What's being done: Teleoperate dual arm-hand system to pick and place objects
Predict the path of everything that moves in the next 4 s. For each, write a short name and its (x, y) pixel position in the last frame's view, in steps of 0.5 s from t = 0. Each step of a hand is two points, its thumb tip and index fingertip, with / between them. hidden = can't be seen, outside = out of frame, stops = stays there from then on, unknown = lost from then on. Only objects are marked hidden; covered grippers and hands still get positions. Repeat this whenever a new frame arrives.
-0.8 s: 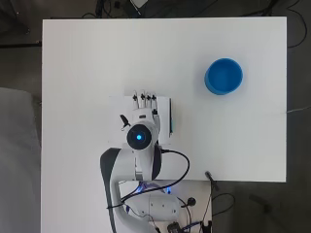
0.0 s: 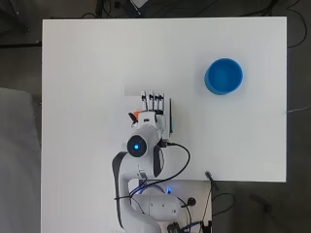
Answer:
orange cube: (141, 116) (141, 116) (147, 107) (185, 90) (221, 80) (227, 72) (226, 72) (226, 77) (226, 77)
five-fingered robot hand: (130, 114)/(143, 92) (134, 118)/(144, 100) (140, 112)/(150, 96) (176, 95)/(189, 79) (212, 85)/(227, 69) (227, 78)/(235, 59) (235, 61)/(241, 32) (209, 61)/(221, 29) (162, 83)/(180, 54)

